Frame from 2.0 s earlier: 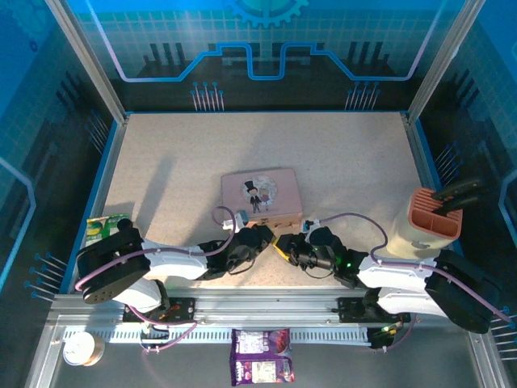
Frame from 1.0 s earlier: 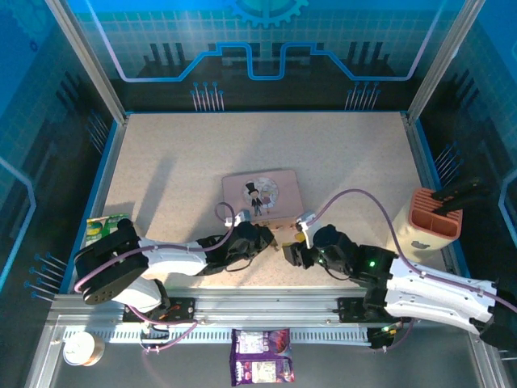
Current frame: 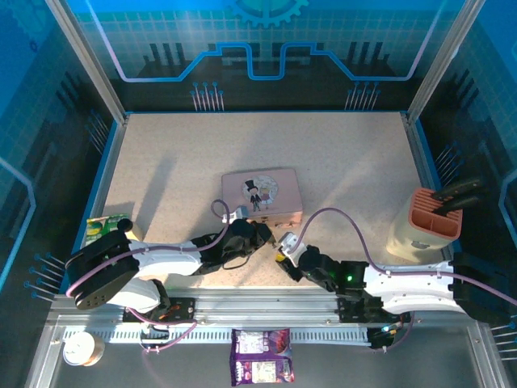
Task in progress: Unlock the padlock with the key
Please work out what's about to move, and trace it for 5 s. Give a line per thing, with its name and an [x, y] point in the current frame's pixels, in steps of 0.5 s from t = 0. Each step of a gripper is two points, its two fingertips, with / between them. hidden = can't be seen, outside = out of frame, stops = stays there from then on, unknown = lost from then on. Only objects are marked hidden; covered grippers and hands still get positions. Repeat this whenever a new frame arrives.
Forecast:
robot's left gripper: [269, 231]/[270, 230] [269, 231]/[270, 230] [269, 231]/[271, 230] [269, 231]/[270, 230] [269, 228]/[270, 227] [271, 231]/[272, 230] [266, 235]/[272, 229] [249, 233]/[260, 223] [227, 219]/[245, 210] [214, 208]/[236, 202] [222, 210]/[244, 205]
robot's right gripper: [279, 254]/[286, 246] [274, 253]/[280, 244] [272, 250]/[277, 243] [273, 246]/[277, 242] [274, 242]/[275, 241] [277, 245]/[277, 244] [276, 247]/[276, 246] [275, 248]/[276, 248] [276, 247]/[283, 248] [288, 230]/[298, 229] [274, 233]/[286, 231]

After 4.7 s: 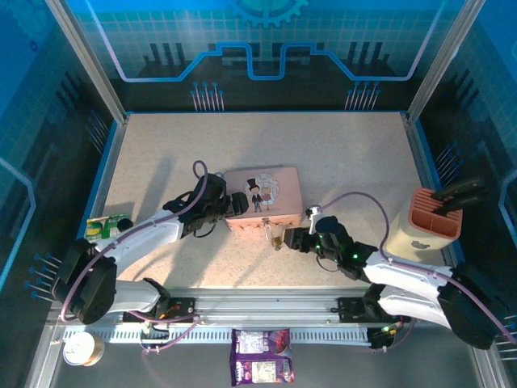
brass padlock: [273, 236] [273, 233] [273, 231] [273, 231] [272, 231] [271, 232] [270, 232] [269, 231] [270, 229] [270, 227] [271, 224]
small key: [278, 248] [276, 246] [275, 244] [275, 244] [274, 244] [273, 245] [272, 245] [267, 244] [264, 241] [262, 237] [262, 233]
robot's left gripper: [221, 207]/[243, 202] [222, 211]/[243, 206] [225, 217]/[245, 209] [224, 218]/[244, 209] [223, 218]/[243, 209] [223, 218]/[243, 209] [224, 218]/[243, 209] [228, 219]/[247, 209] [231, 218]/[249, 208] stops
robot's right gripper: [285, 232]/[295, 231] [274, 228]/[284, 227] [271, 217]/[279, 216] [267, 218]/[272, 218] [268, 222]/[272, 221] [268, 222]/[270, 222] [270, 222]/[270, 222] [273, 221]/[273, 221] [275, 219]/[276, 220] [276, 217]/[277, 218] [278, 215]/[279, 216]

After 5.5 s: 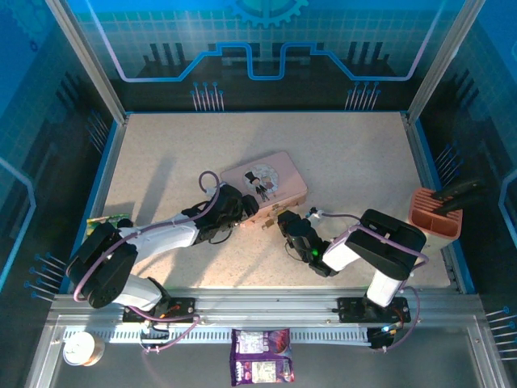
brass padlock: [274, 220] [279, 215] [288, 216] [303, 217] [315, 224] [322, 238] [325, 251] [320, 255] [317, 253] stops
small key: [263, 227] [269, 222] [277, 222] [292, 227] [311, 237] [321, 251] [327, 263] [323, 268] [320, 266] stops
robot's left gripper: [234, 216]/[253, 205] [234, 216]/[253, 205] [232, 217]/[252, 205] [215, 211]/[239, 202] [205, 210]/[230, 203] [196, 212]/[221, 206] [194, 217]/[220, 211] [195, 219]/[221, 213] [195, 219]/[221, 214] [192, 225]/[218, 219] [182, 218]/[210, 214]
robot's right gripper: [282, 212]/[283, 213] [289, 210]/[290, 210] [296, 209]/[297, 209] [310, 208]/[310, 209] [321, 217]/[321, 217] [327, 230]/[328, 230] [327, 239]/[328, 239] [320, 244]/[320, 244] [313, 243]/[314, 243] [306, 241]/[318, 240] [299, 219]/[318, 215]

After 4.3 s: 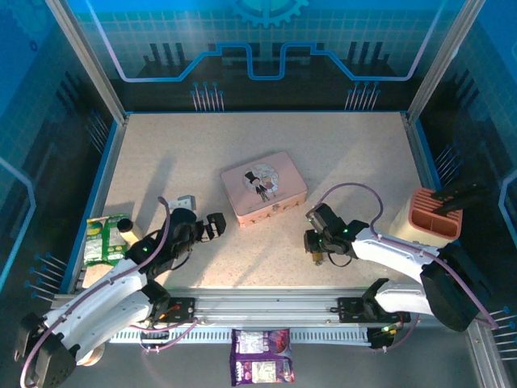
robot's left gripper: [193, 223]/[219, 217] [188, 224]/[215, 220] [170, 204]/[200, 200] [162, 195]/[194, 193] [160, 194]/[191, 192] [164, 190]/[193, 190] [168, 180]/[195, 180] stops
robot's right gripper: [309, 241]/[316, 240] [302, 230]/[317, 228] [300, 212]/[328, 202] [313, 207]/[341, 191] [323, 203]/[352, 190] [333, 196]/[361, 188] [329, 191]/[357, 184] [337, 178]/[365, 176] stops

